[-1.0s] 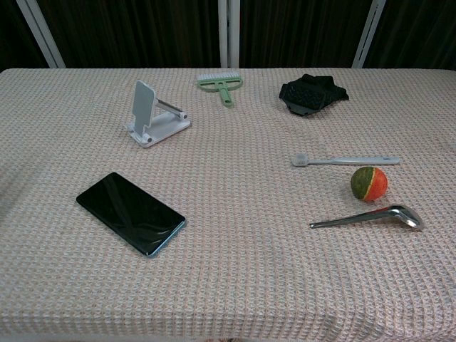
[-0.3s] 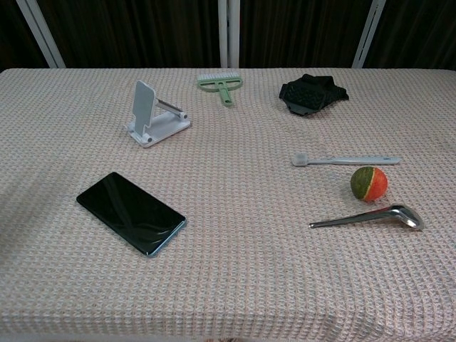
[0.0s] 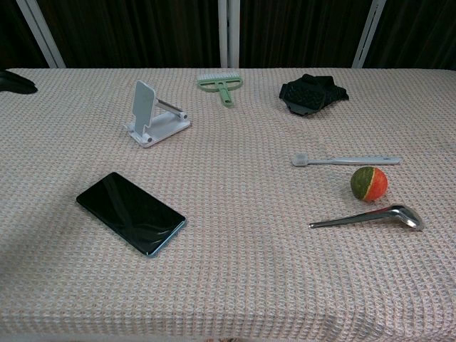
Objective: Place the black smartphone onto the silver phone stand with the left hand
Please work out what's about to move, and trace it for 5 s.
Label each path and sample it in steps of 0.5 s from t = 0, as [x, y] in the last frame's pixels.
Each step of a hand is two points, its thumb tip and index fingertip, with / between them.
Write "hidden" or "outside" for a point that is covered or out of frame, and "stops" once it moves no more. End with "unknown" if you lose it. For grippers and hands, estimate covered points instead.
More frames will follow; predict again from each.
black smartphone: [131, 214] [131, 214] [131, 214] [134, 212] [134, 212] [131, 210] [128, 196] [115, 162] [86, 113] [98, 85] [125, 79]
left robot hand: [0, 175]/[37, 90] [82, 247]/[157, 159] [130, 245]/[198, 170] [141, 249]/[200, 185] [140, 249]/[188, 197] [137, 247]/[176, 206] [135, 229]/[171, 185] [124, 180]/[145, 139] [98, 107]/[96, 82] [113, 69]/[97, 49] [142, 62]/[122, 40]

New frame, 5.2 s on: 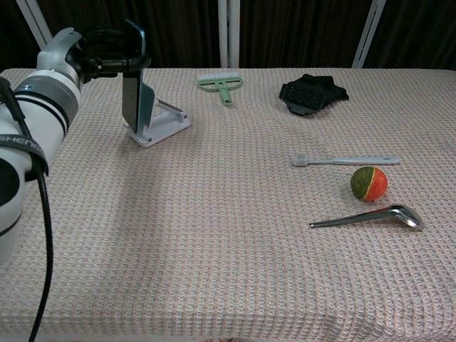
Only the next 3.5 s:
black smartphone: [133, 78] [141, 86] [140, 88] stops
left robot hand: [150, 61]/[130, 40] [158, 68]/[138, 48] [158, 71]/[136, 51] [158, 74]/[135, 56] [164, 78]/[134, 59] [168, 75]/[131, 52] [79, 87]/[50, 53] outside

